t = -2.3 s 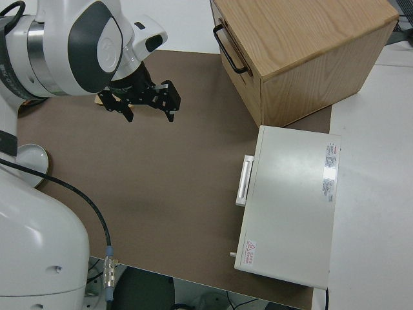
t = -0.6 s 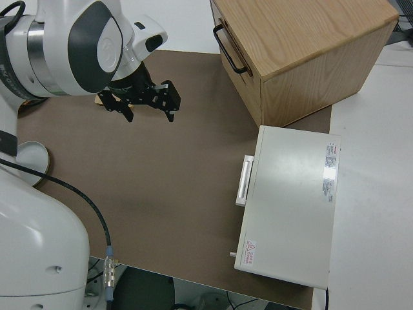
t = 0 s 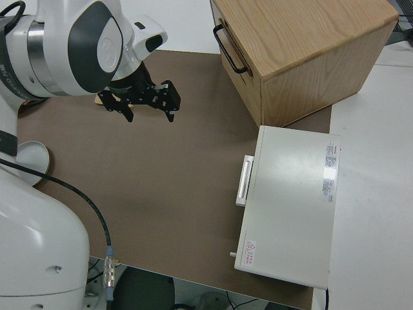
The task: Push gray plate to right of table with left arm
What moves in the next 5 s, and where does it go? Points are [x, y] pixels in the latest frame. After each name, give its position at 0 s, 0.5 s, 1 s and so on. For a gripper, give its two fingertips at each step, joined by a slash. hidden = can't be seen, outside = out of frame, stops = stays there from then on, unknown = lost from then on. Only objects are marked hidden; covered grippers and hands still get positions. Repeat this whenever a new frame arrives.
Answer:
gray plate: [27, 165] [55, 167] [83, 170] [108, 172] [122, 175] [137, 178] [140, 179] stops
left gripper: [8, 164]/[6, 167] [36, 166]/[34, 169] [64, 169]/[62, 172] [89, 171]/[87, 175] [103, 175]/[101, 179] [116, 179]/[114, 183] [118, 180]/[110, 183] [118, 180]/[102, 182] [118, 180]/[93, 181] [79, 162]/[56, 164] [34, 142]/[14, 144]

